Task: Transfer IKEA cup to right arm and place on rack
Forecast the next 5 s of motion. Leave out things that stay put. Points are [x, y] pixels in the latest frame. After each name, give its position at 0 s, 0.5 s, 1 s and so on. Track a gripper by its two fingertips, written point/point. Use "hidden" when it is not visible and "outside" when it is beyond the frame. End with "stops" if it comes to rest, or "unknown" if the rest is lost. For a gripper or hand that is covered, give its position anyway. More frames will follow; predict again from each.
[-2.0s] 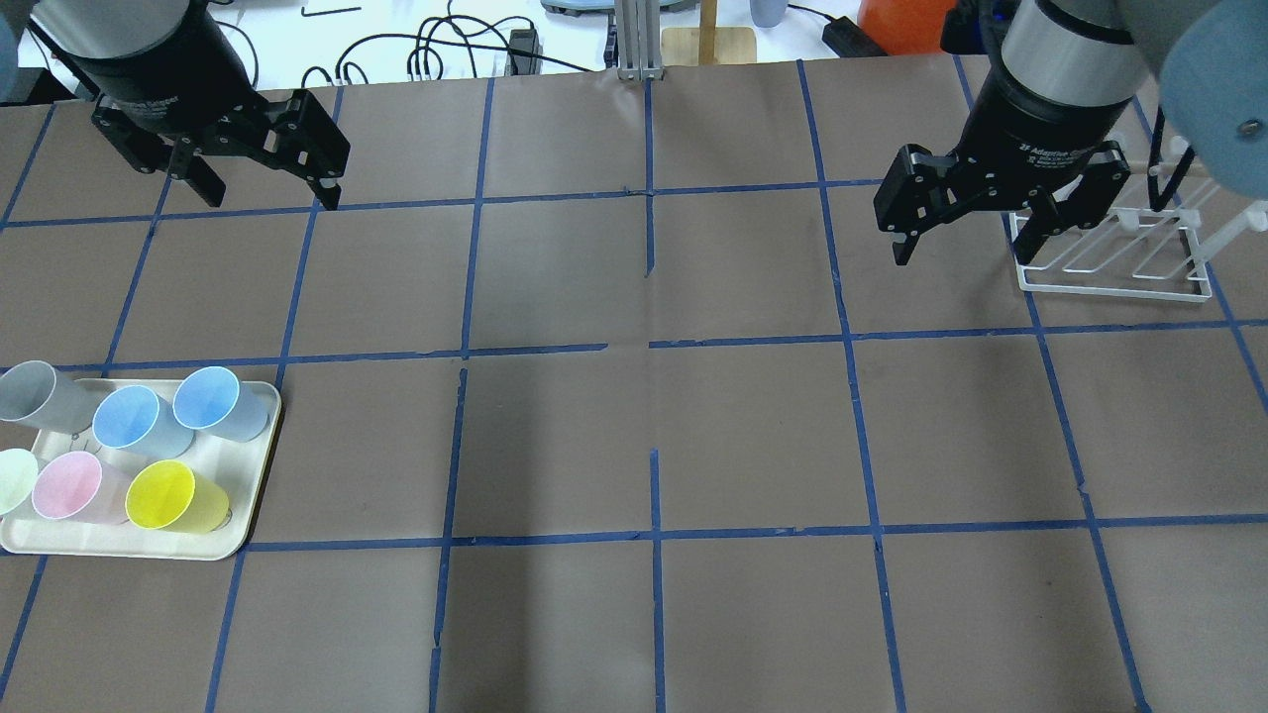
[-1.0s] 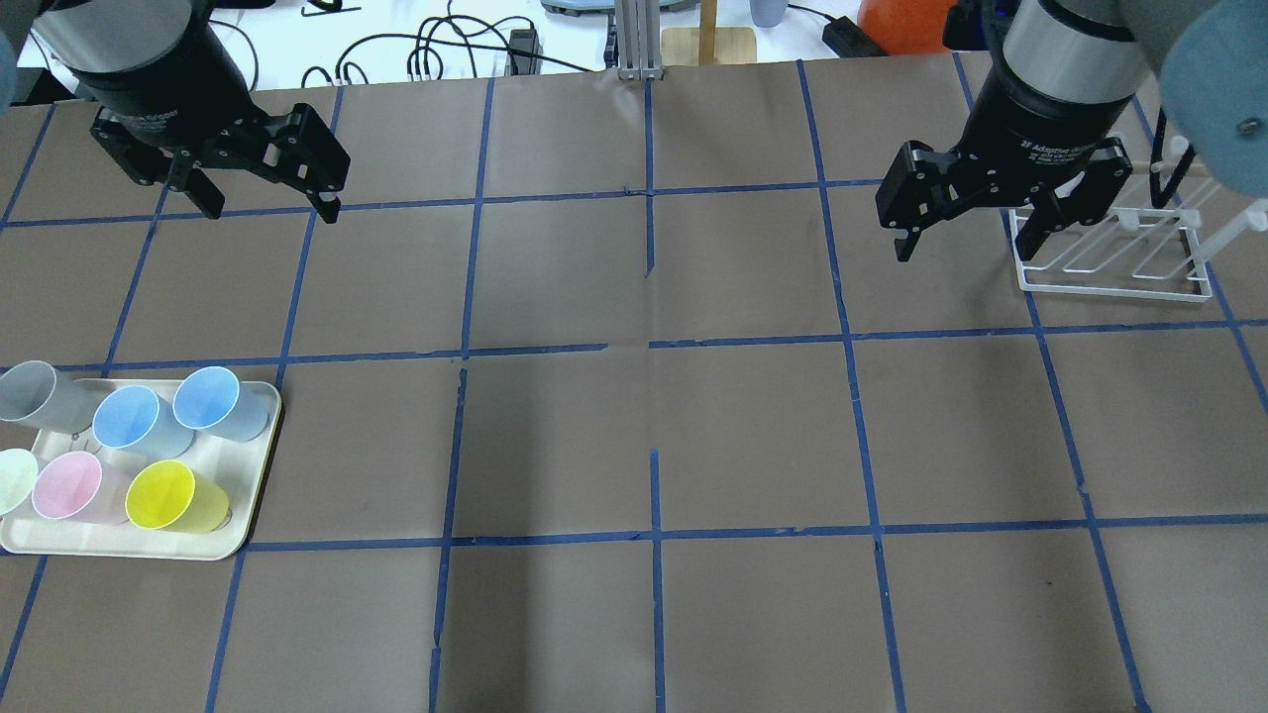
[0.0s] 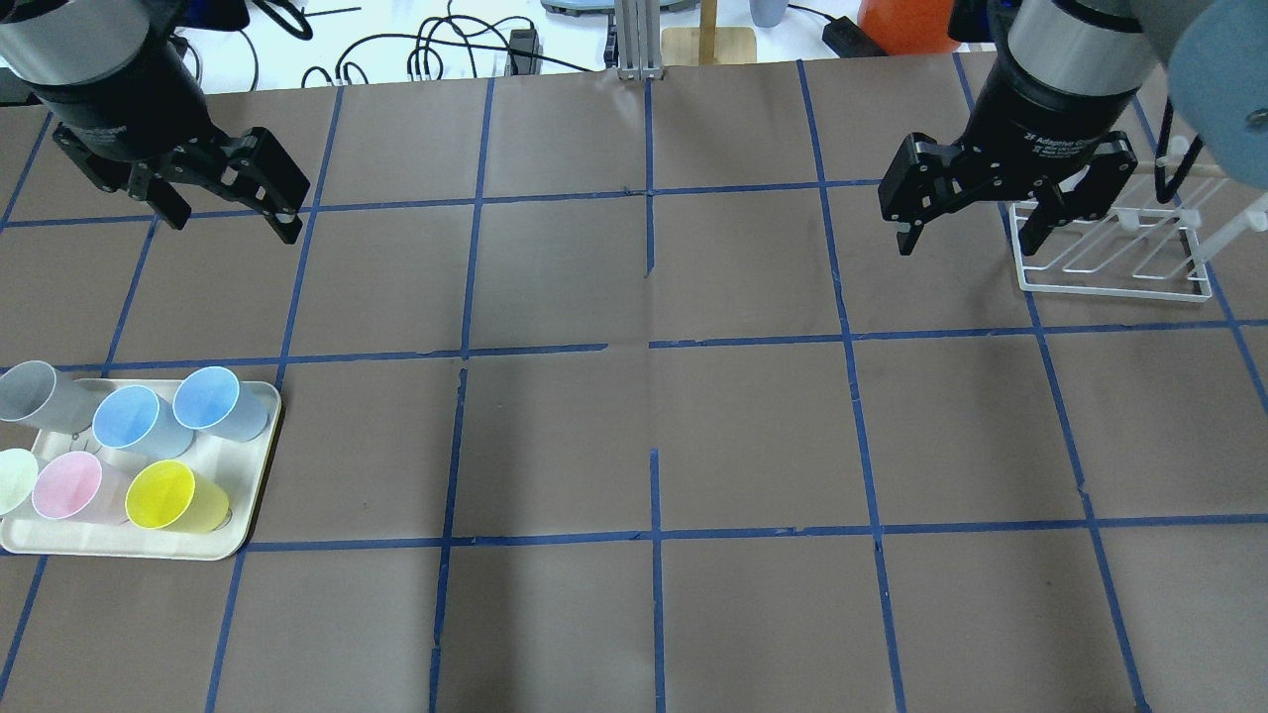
light blue cup: [143, 422] [143, 422] [143, 422] [143, 422] [143, 422] [143, 422] [143, 422] [138, 415] [133, 407] [120, 351] [159, 249]
robot's left gripper: [187, 220]/[291, 233] [50, 250]/[140, 254] [8, 315]/[86, 321] [48, 363]/[116, 375] [67, 391]/[130, 400] [80, 399]/[141, 408] [86, 401]/[144, 410] [103, 407]/[144, 413] [126, 411]/[129, 411] [97, 365]/[99, 366] [124, 255]/[125, 254]
robot's right gripper: [907, 245]/[1018, 247] [845, 232]/[948, 258] [753, 186]/[837, 248] [692, 140]/[760, 226] [639, 134]/[695, 233] [596, 136]/[649, 239] [554, 179]/[610, 279] [522, 196]/[582, 295] [519, 197]/[579, 296] [518, 197]/[578, 295] [508, 186]/[564, 288]

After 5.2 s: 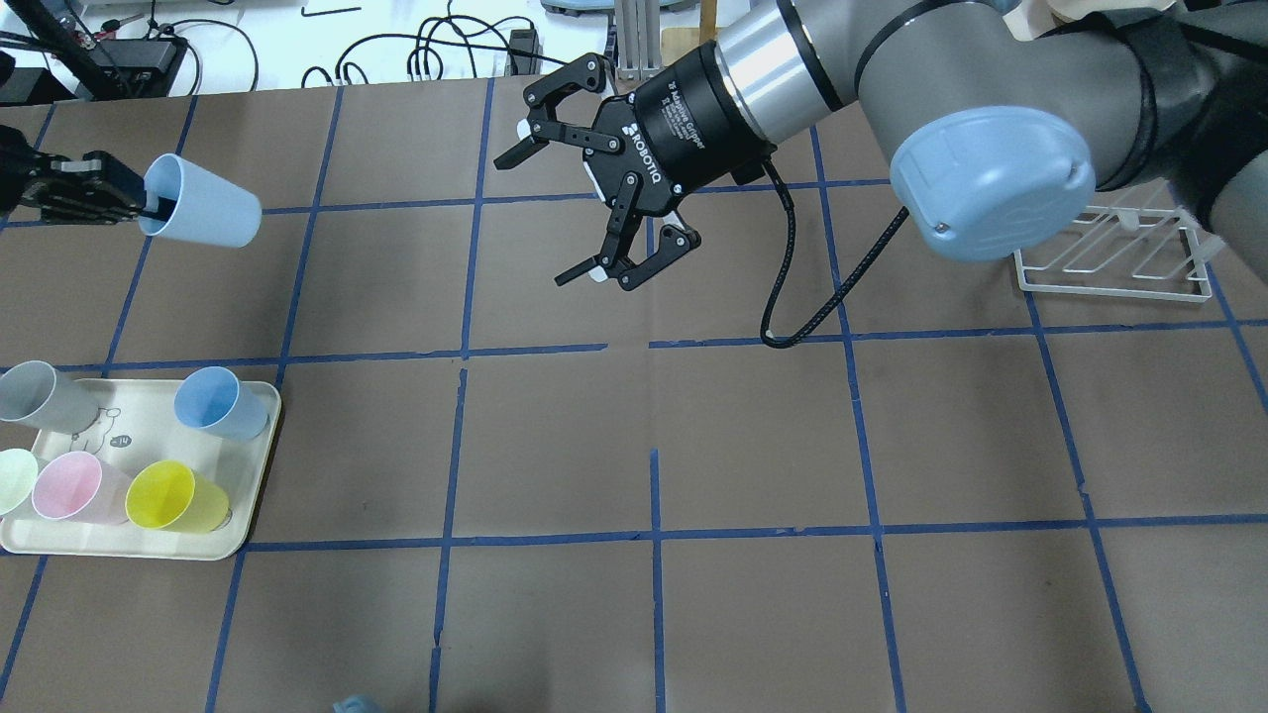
light blue cup: [198, 204] [329, 104] [390, 68] [430, 68] [476, 87] [514, 106] [509, 104] [505, 102] [502, 95] [524, 83] [550, 68]
robot's left gripper: [181, 212]/[183, 212] [321, 123]/[322, 121] [391, 79]/[390, 76] [436, 98]/[436, 96] [479, 116]/[479, 113] [517, 136]/[517, 134] [519, 138]/[519, 135] [519, 139]/[519, 136] [515, 165]/[509, 110] [511, 170]/[502, 103] [502, 167]/[492, 92]
robot's right gripper: [506, 172]/[560, 276] [520, 162]/[561, 265] [555, 130]/[586, 230] [599, 86]/[621, 188] [585, 63]/[603, 168] [577, 38]/[591, 145] [554, 48]/[568, 155] [545, 52]/[558, 154] [535, 61]/[545, 138] [548, 58]/[556, 134] [585, 39]/[590, 114]

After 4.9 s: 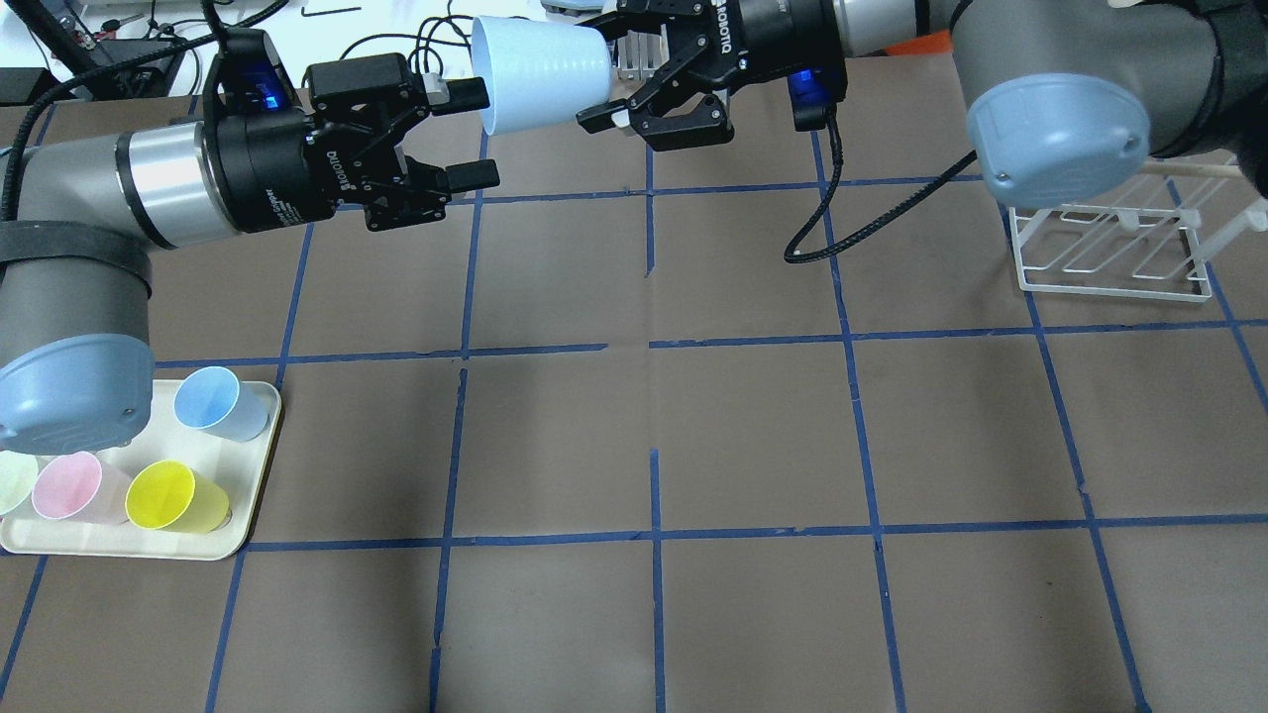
light blue cup: [541, 73] [591, 49] [646, 46] [707, 120] [812, 188] [916, 193] [1004, 144] [1091, 95] [1143, 60] [1145, 76] [1129, 95]
robot's left gripper: [503, 167]/[493, 93] [499, 166]/[489, 91] [467, 204]/[479, 137] [363, 246]/[407, 191] [272, 216]/[363, 188] [237, 174]/[350, 176] [273, 173]/[384, 176] [263, 176]/[372, 166] [249, 189]/[357, 171] stops
robot's right gripper: [576, 44]/[582, 119] [628, 20]/[630, 93] [680, 20]/[680, 91] [729, 70]/[744, 139] [812, 148]/[861, 194] [897, 168]/[962, 186] [989, 94]/[1058, 96] [1081, 42]/[1150, 29] [1115, 24]/[1181, 5] [1120, 42]/[1182, 25] [1106, 63]/[1164, 49]

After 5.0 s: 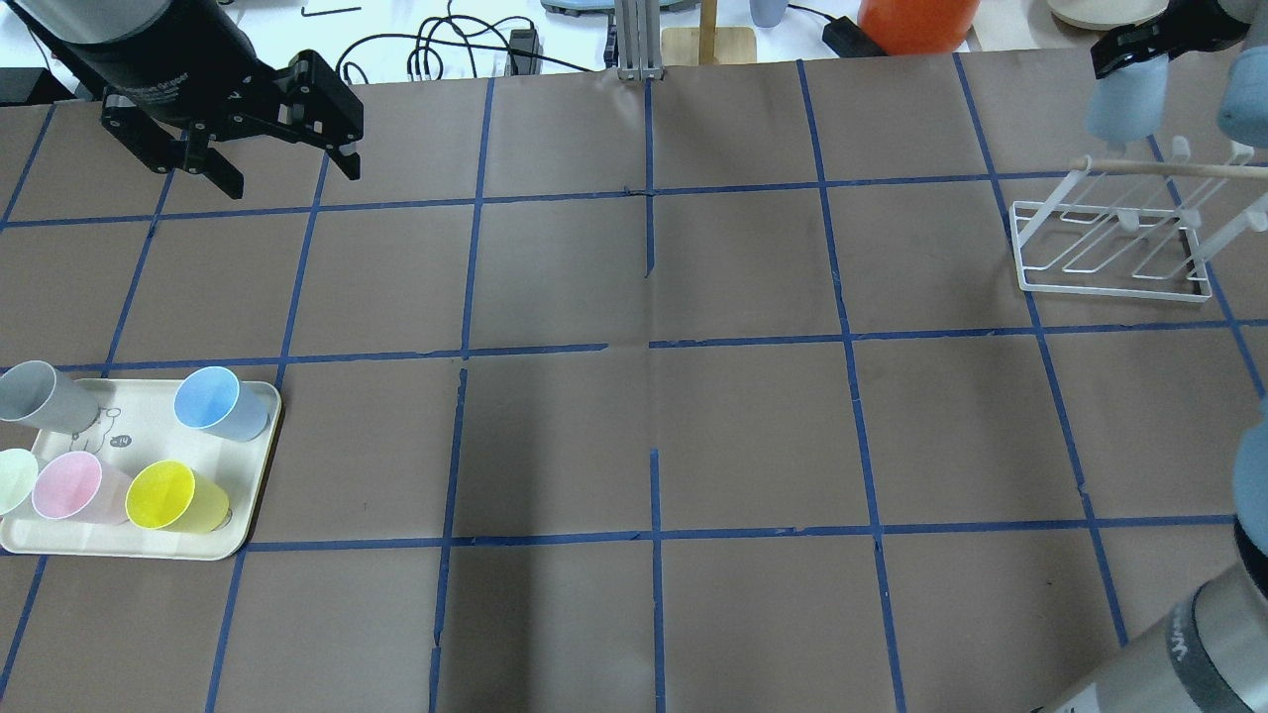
light blue cup: [1127, 97] [1117, 113] [1108, 126] [1102, 138] stops
robot's right gripper: [1105, 64]/[1163, 50] [1095, 79]/[1152, 67] [1085, 94]/[1140, 83] [1077, 106]/[1130, 96] [1070, 105]/[1144, 90] [1084, 78]/[1164, 62] [1116, 42]/[1203, 30] [1074, 44]/[1170, 40] [938, 98]/[1041, 104] [858, 193]/[965, 198] [869, 250]/[977, 253]

